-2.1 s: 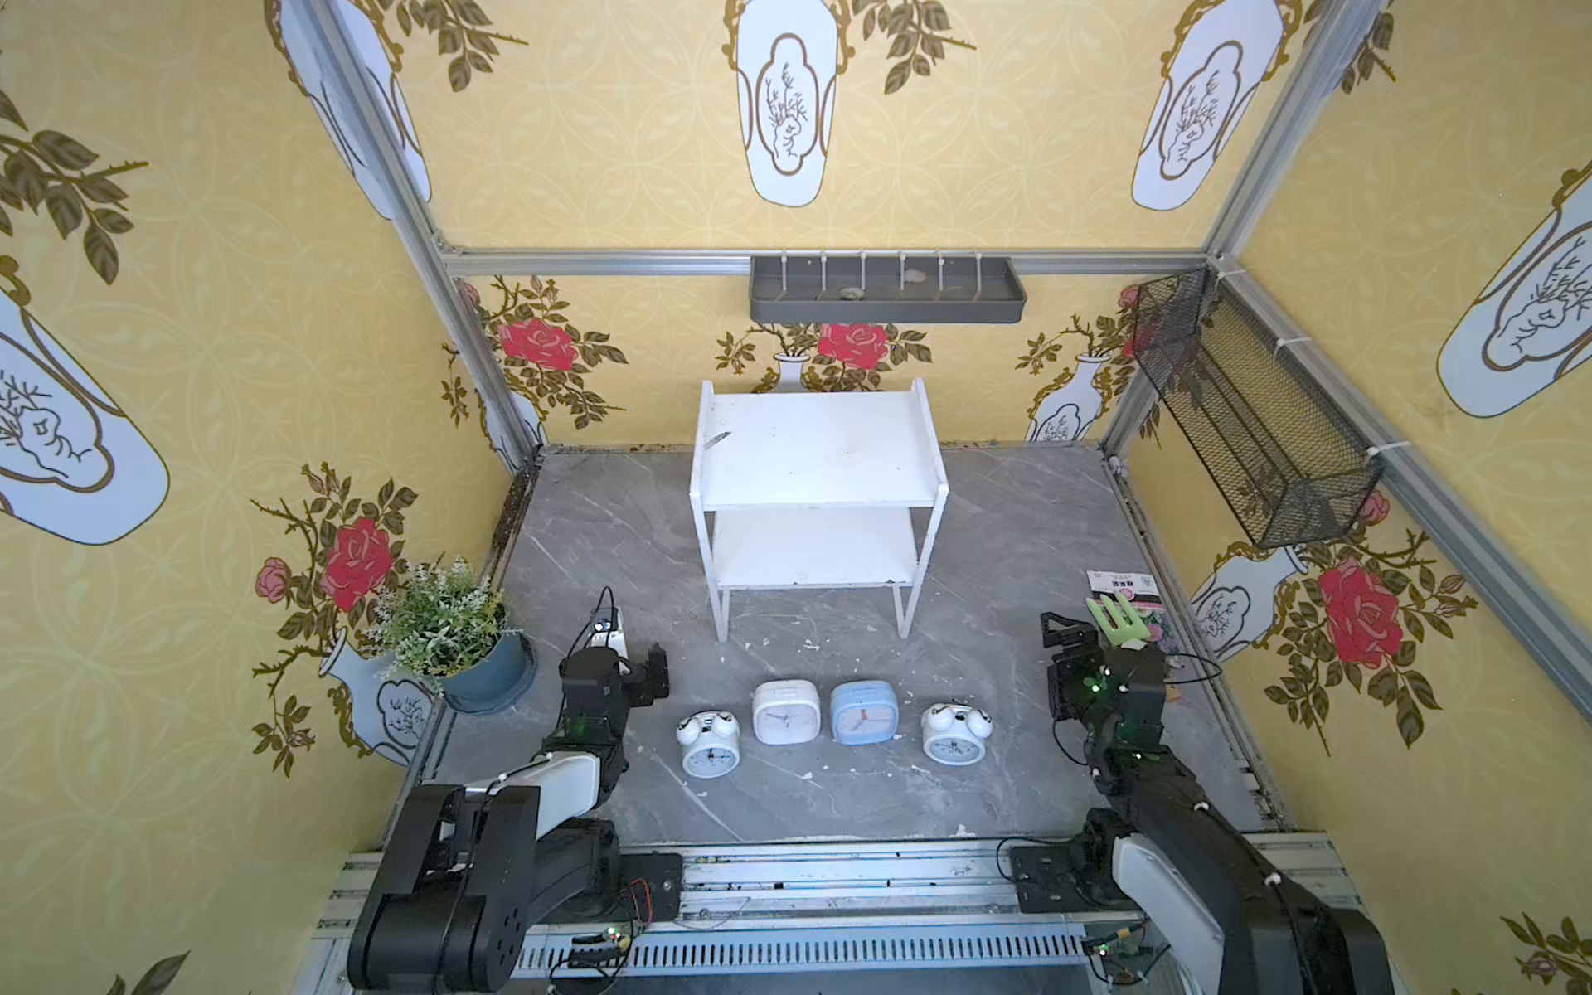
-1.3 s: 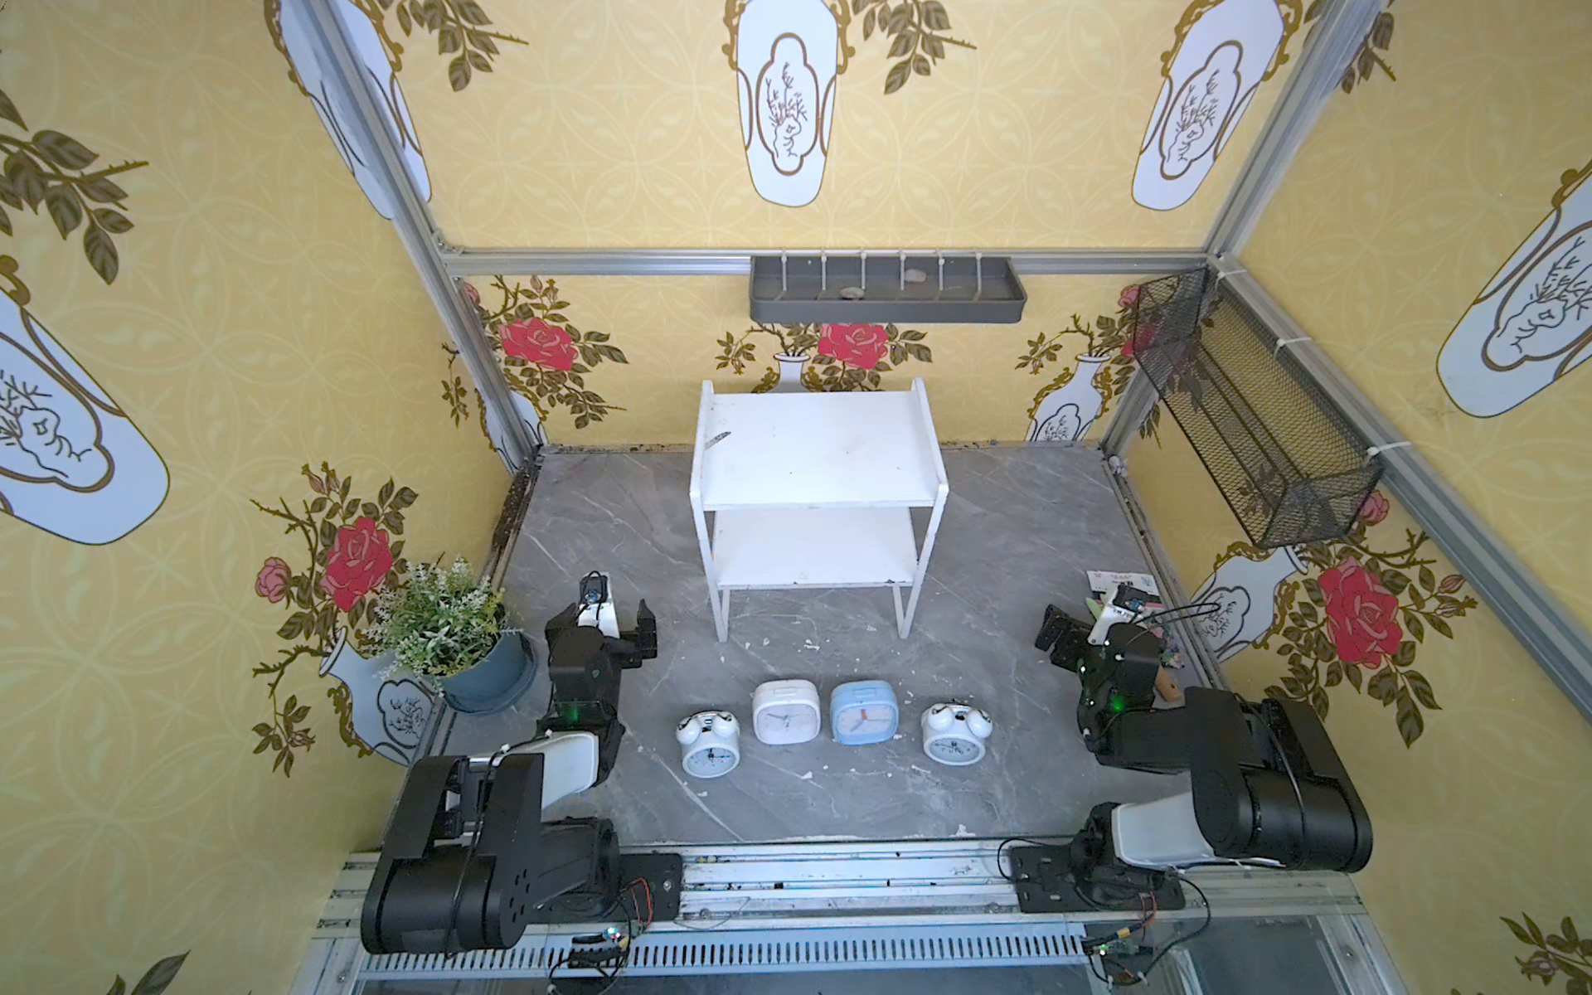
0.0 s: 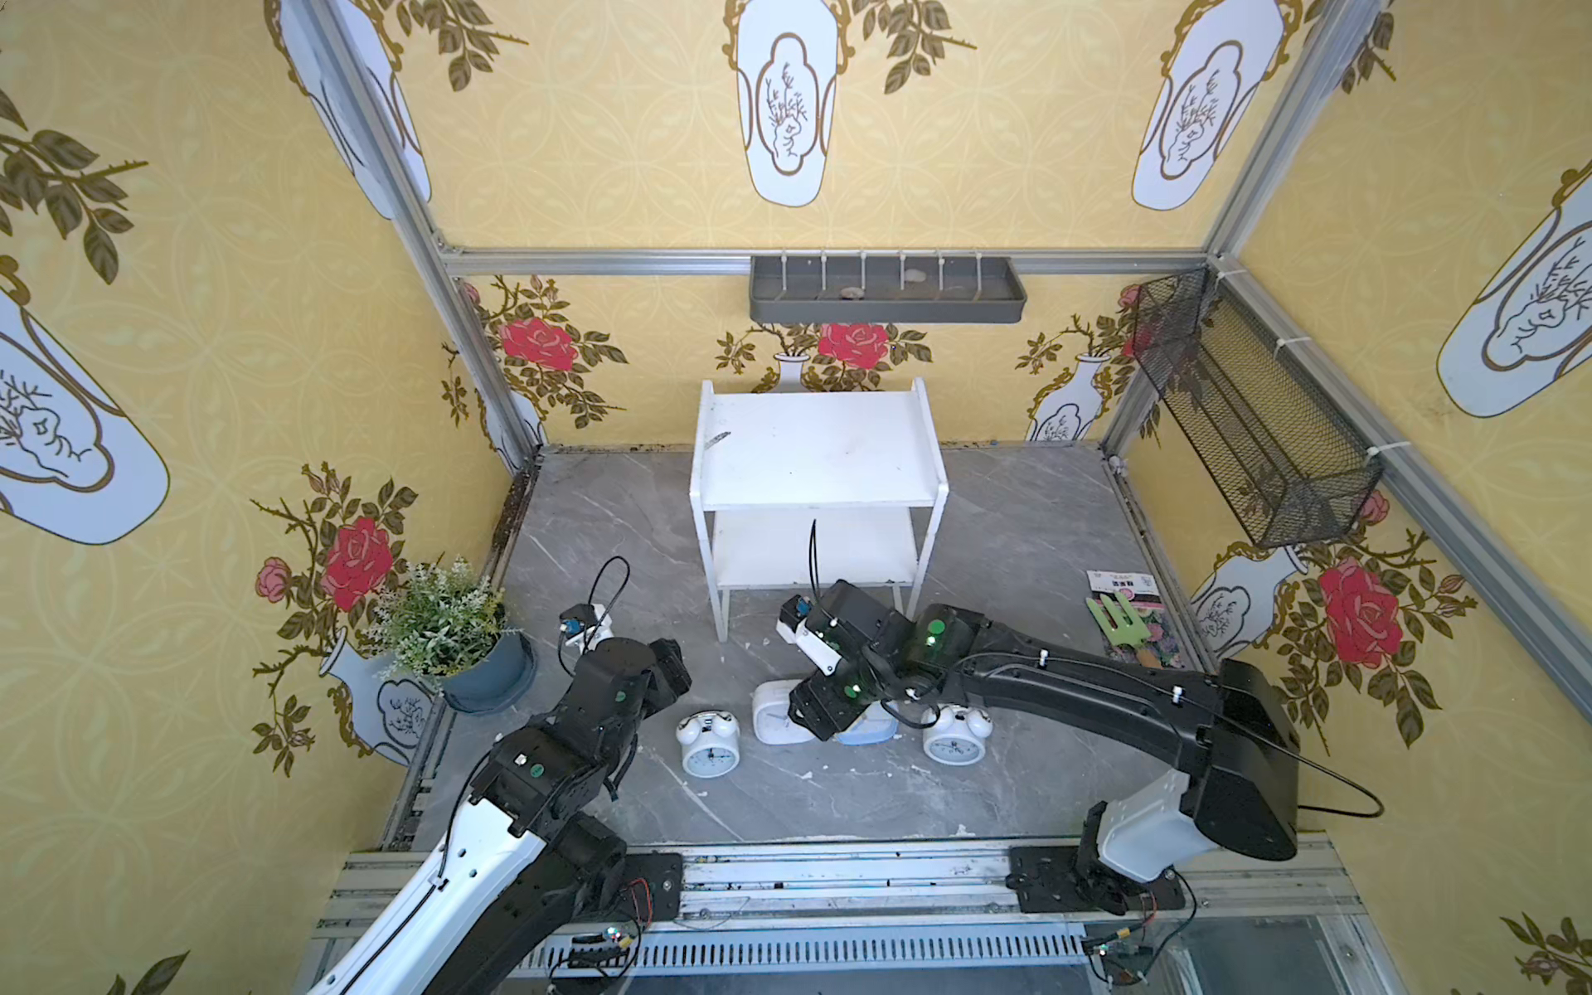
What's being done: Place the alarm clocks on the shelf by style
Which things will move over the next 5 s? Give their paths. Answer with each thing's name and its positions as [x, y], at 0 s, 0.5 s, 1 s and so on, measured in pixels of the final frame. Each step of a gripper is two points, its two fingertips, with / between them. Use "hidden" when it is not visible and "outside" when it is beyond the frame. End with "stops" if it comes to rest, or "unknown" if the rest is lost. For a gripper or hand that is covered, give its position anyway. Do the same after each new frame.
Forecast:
white square alarm clock: [786, 711] [786, 711] [786, 711] [784, 713] [786, 714] [789, 684] [811, 667] [811, 685] [816, 694] [820, 667] [815, 643]
robot's left gripper: [627, 672]/[677, 645] [636, 681]/[684, 653] [637, 678]/[686, 649] [638, 678]/[687, 649] [638, 678]/[687, 649] [652, 644]/[702, 626] [772, 623]/[796, 657] [798, 641]/[800, 671] [806, 645]/[805, 667] [806, 627]/[806, 645] [782, 577]/[784, 591]
robot's right gripper: [793, 714]/[830, 680] [779, 702]/[809, 666] [775, 713]/[802, 677] [778, 720]/[799, 690] [786, 718]/[800, 698] [797, 689]/[812, 669] [823, 670]/[833, 648] [828, 688]/[833, 665] [832, 691]/[837, 668] [826, 674]/[841, 637] [836, 658]/[852, 619]

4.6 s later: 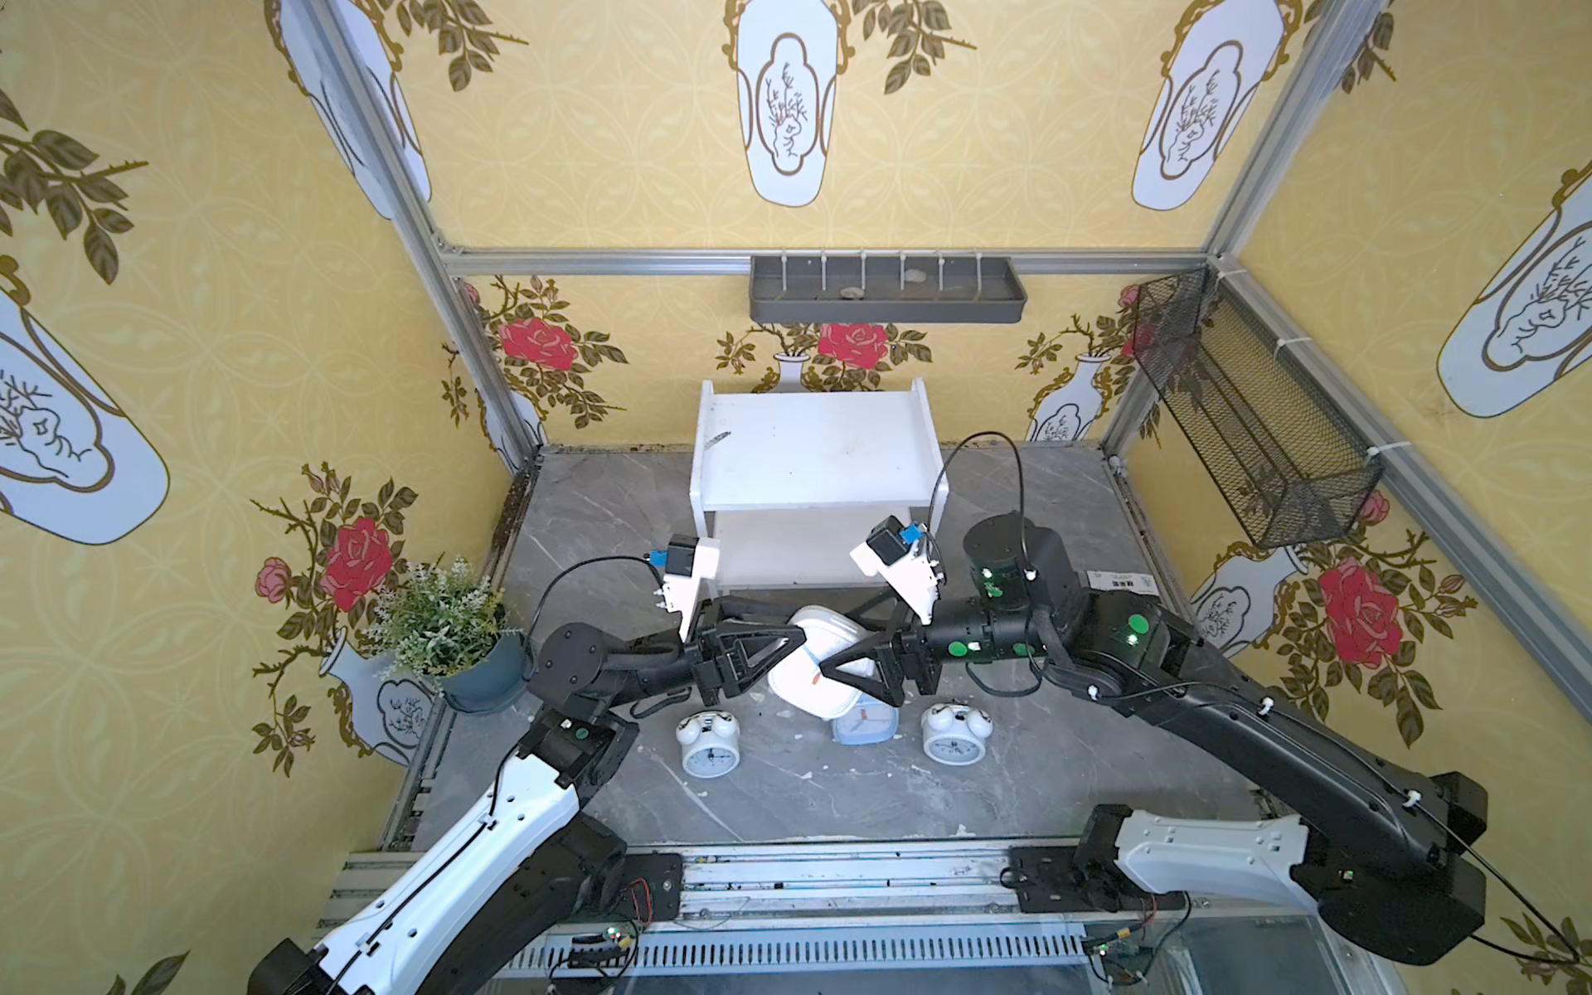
white square alarm clock: [821, 662] [814, 639] [806, 616] [806, 583] [795, 493] [773, 435] [761, 434] [759, 435] [755, 421] stops
robot's left gripper: [802, 616]/[803, 634] [783, 574]/[783, 588] [774, 567]/[773, 583] [771, 564]/[770, 580] [654, 535]/[681, 534] [636, 603]/[677, 578] [653, 613]/[693, 591] [665, 610]/[702, 588] stops
robot's right gripper: [823, 668]/[846, 623] [836, 653]/[850, 615] [833, 618]/[841, 594] [831, 610]/[834, 593] [834, 469]/[840, 454] [794, 443]/[802, 427] [778, 446]/[784, 430] [775, 459]/[785, 433] [779, 454]/[786, 436] [778, 451]/[786, 433] [770, 463]/[782, 440]

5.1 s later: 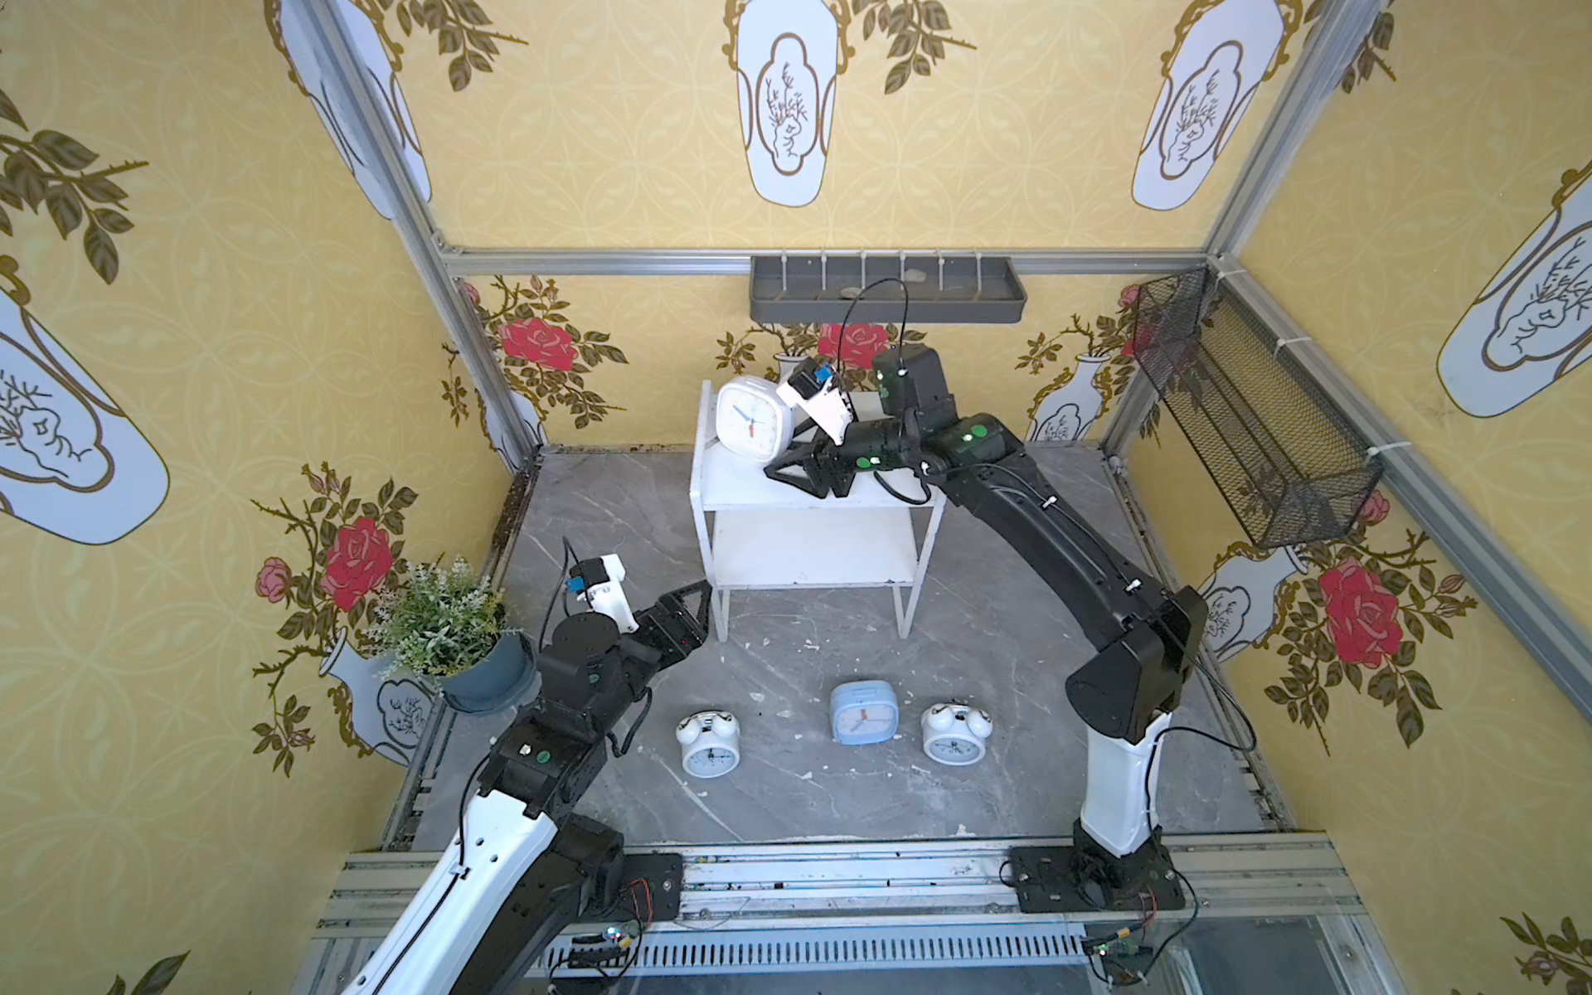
robot's left gripper: [671, 605]/[708, 585] [672, 610]/[708, 590] [673, 611]/[709, 591] [674, 610]/[710, 590] [675, 606]/[710, 587] [676, 607]/[710, 591] [712, 626]/[743, 618] stops
robot's right gripper: [769, 468]/[783, 442] [780, 472]/[805, 432] [769, 447]/[803, 404] [770, 443]/[805, 404] [781, 435]/[817, 398] [809, 546]/[841, 498] [844, 695]/[877, 658] [842, 714]/[882, 678] [836, 721]/[874, 688] [842, 730]/[871, 707] [845, 730]/[863, 714]

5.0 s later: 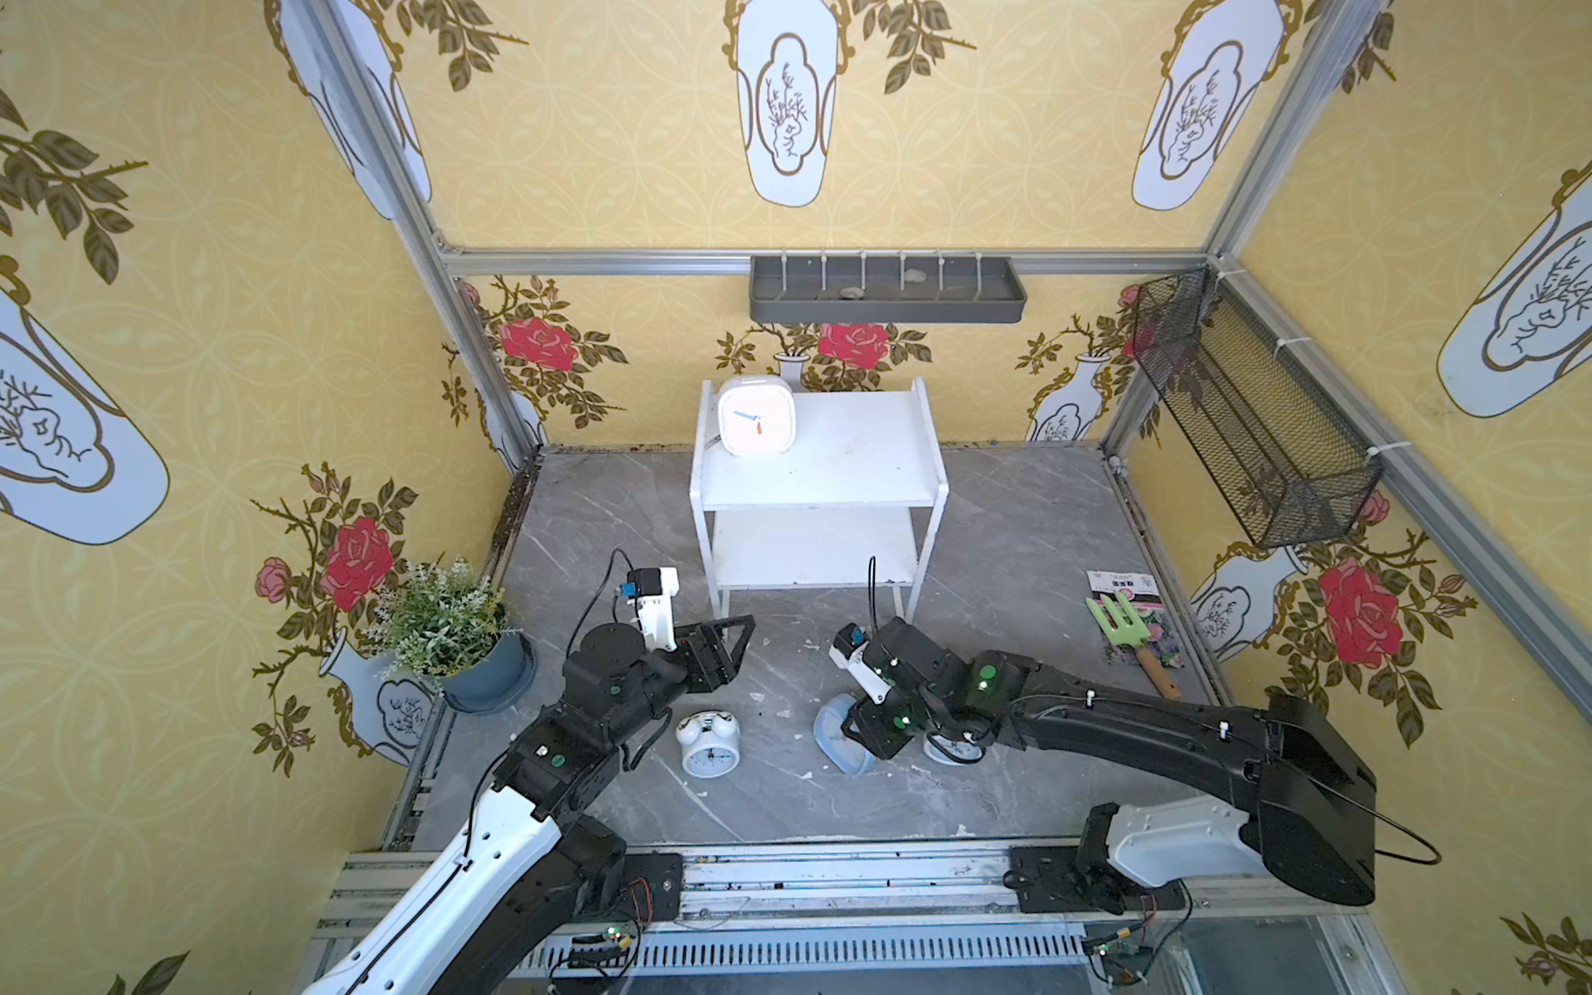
blue square alarm clock: [848, 734] [841, 721] [838, 679] [825, 683] [826, 682] [813, 645] [802, 626] [799, 616] [834, 520] [871, 423] [872, 414]
robot's left gripper: [720, 625]/[753, 621] [714, 615]/[753, 612] [768, 617]/[786, 635] [797, 647]/[794, 678] [802, 652]/[799, 671] [789, 623]/[788, 637] [778, 604]/[773, 616] [774, 602]/[769, 615] [768, 591]/[764, 613] [748, 600]/[760, 614] [753, 605]/[771, 615]
robot's right gripper: [845, 730]/[863, 714] [842, 719]/[860, 703] [858, 677]/[870, 659] [846, 673]/[853, 653] [845, 669]/[851, 650] [857, 656]/[874, 623] [837, 639]/[853, 610] [822, 625]/[829, 608] [843, 563]/[853, 547] [909, 410]/[919, 399] [890, 421]/[897, 410]

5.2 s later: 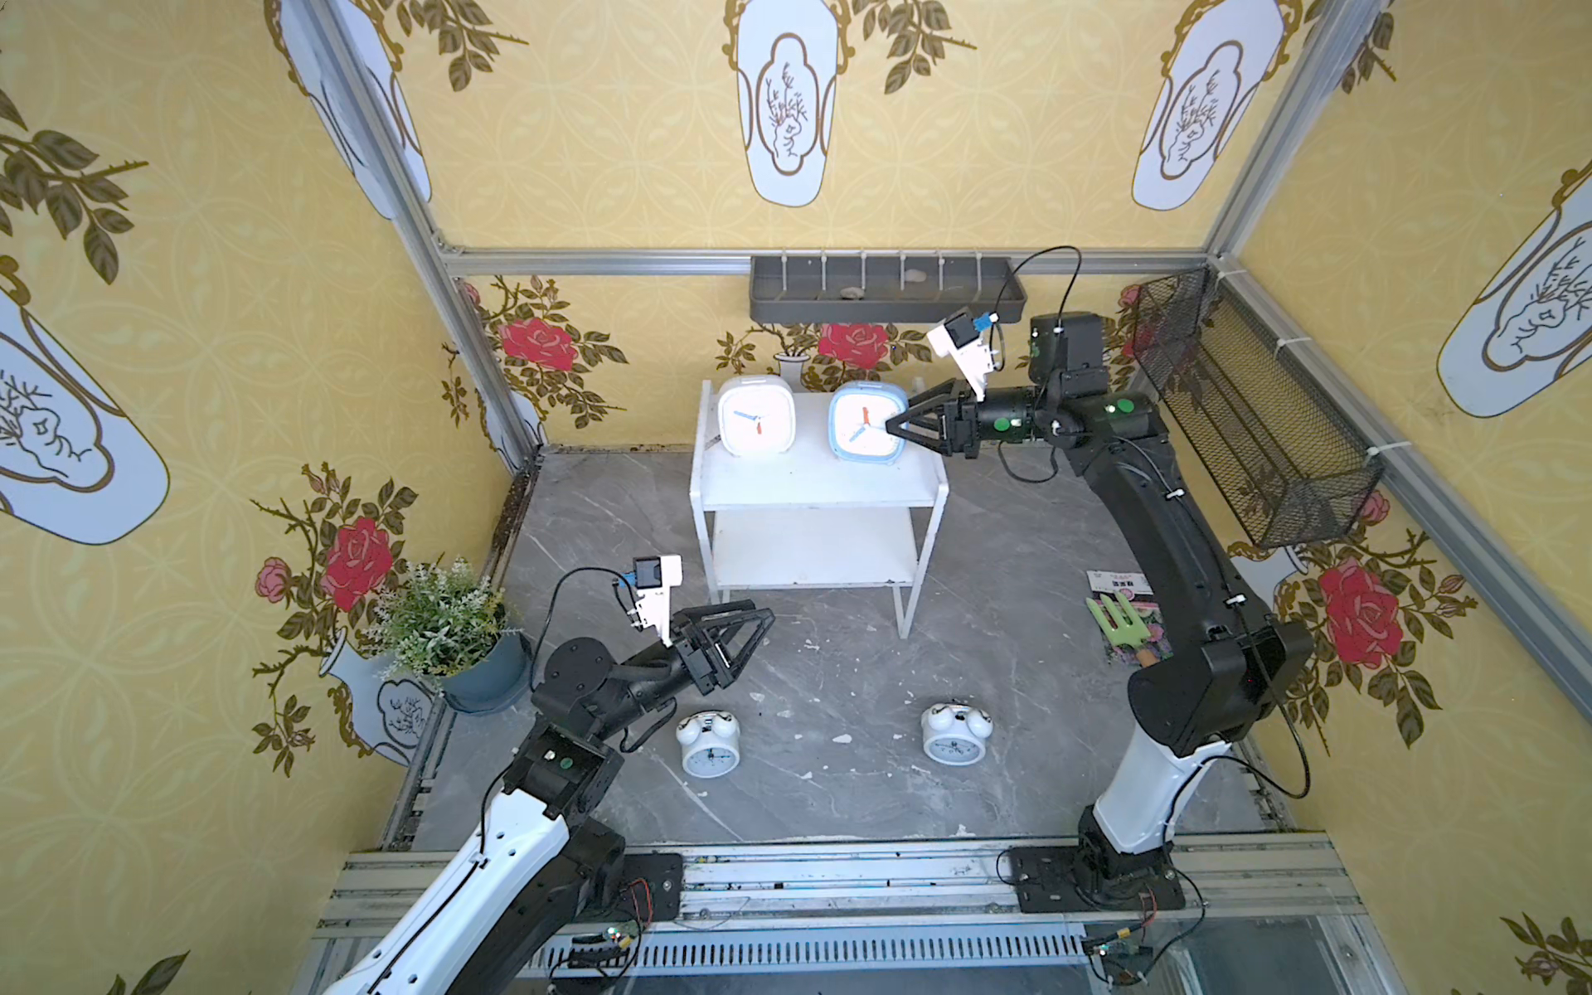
robot's left gripper: [753, 605]/[771, 615] [753, 603]/[772, 613] [755, 605]/[773, 615] [753, 607]/[772, 618] [715, 616]/[743, 614] [706, 629]/[736, 622] [688, 638]/[723, 625] [641, 682]/[674, 654] [639, 699]/[663, 669] stops
robot's right gripper: [888, 424]/[894, 412] [871, 433]/[878, 418] [874, 434]/[887, 412] [888, 446]/[908, 415] [895, 484]/[913, 464] [876, 455]/[909, 438] [840, 537]/[872, 509] [750, 727]/[771, 694] [699, 732]/[711, 708] stops

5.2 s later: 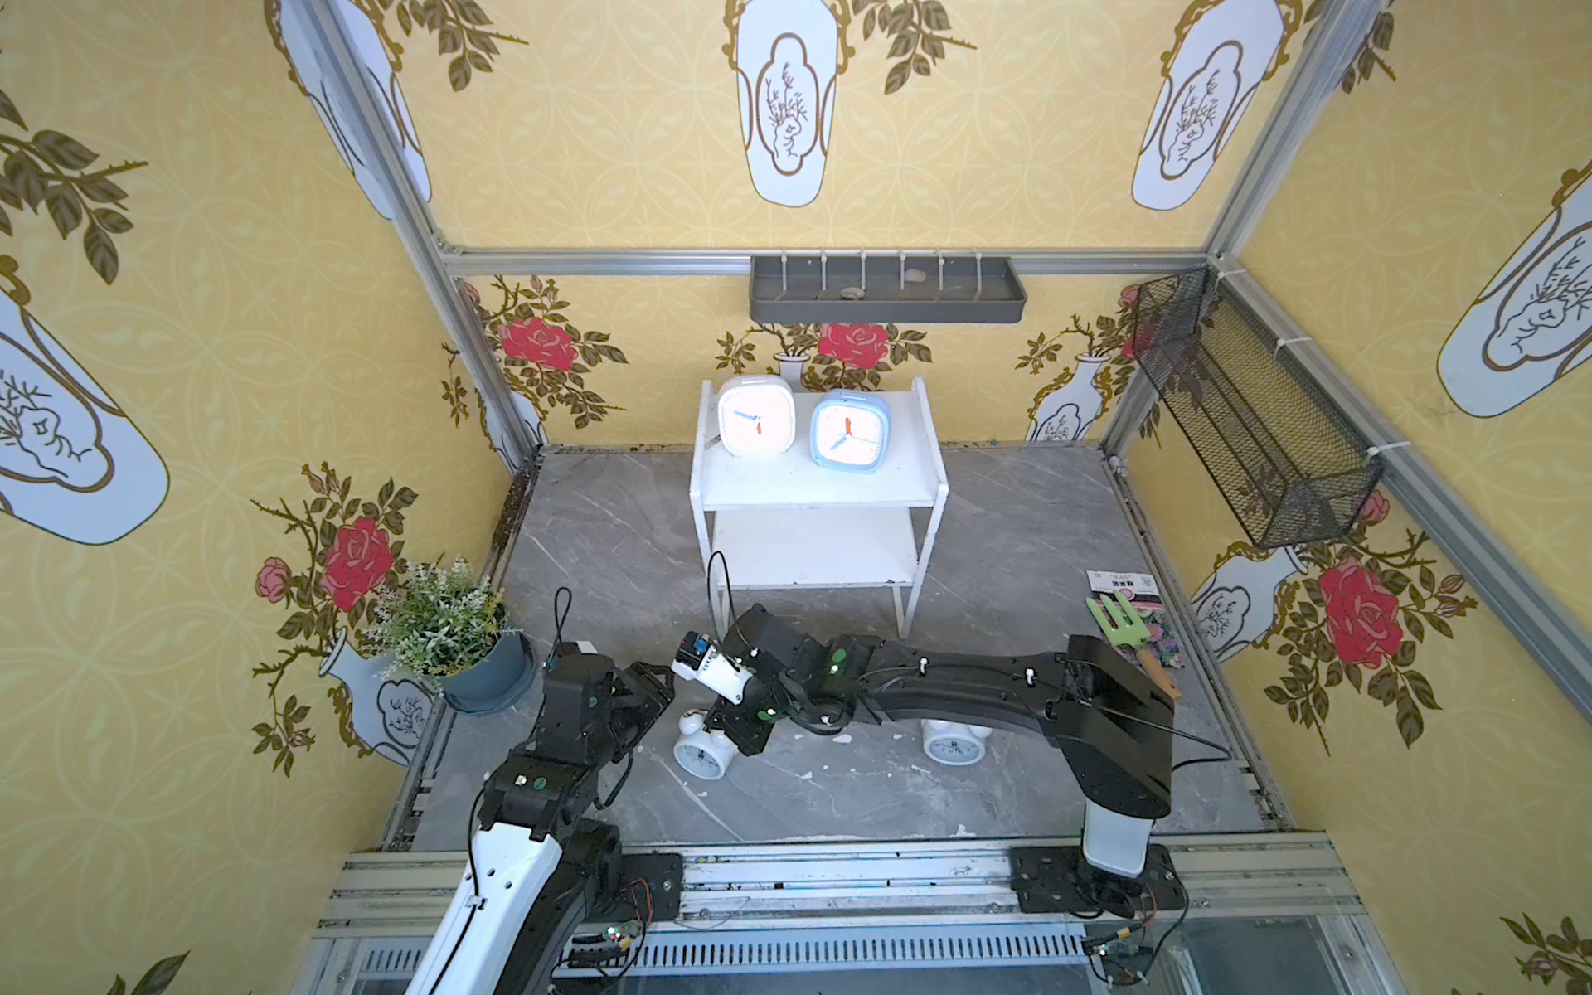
white twin-bell alarm clock: [706, 746] [727, 745] [780, 721] [827, 703] [859, 697] [861, 709] [851, 706] stops
robot's left gripper: [647, 700]/[670, 671] [645, 694]/[673, 664] [655, 671]/[701, 651] [733, 647]/[790, 678] [820, 687]/[865, 764] [833, 677]/[878, 754] [831, 673]/[875, 747] [828, 674]/[871, 742] stops
robot's right gripper: [707, 722]/[707, 721] [727, 721]/[728, 720] [787, 696]/[787, 695] [840, 678]/[841, 678] [882, 670]/[883, 670] [876, 681]/[877, 680] [867, 678]/[868, 678] [863, 676]/[864, 675] [862, 674]/[863, 673] [858, 673]/[864, 669] [875, 642]/[892, 633]

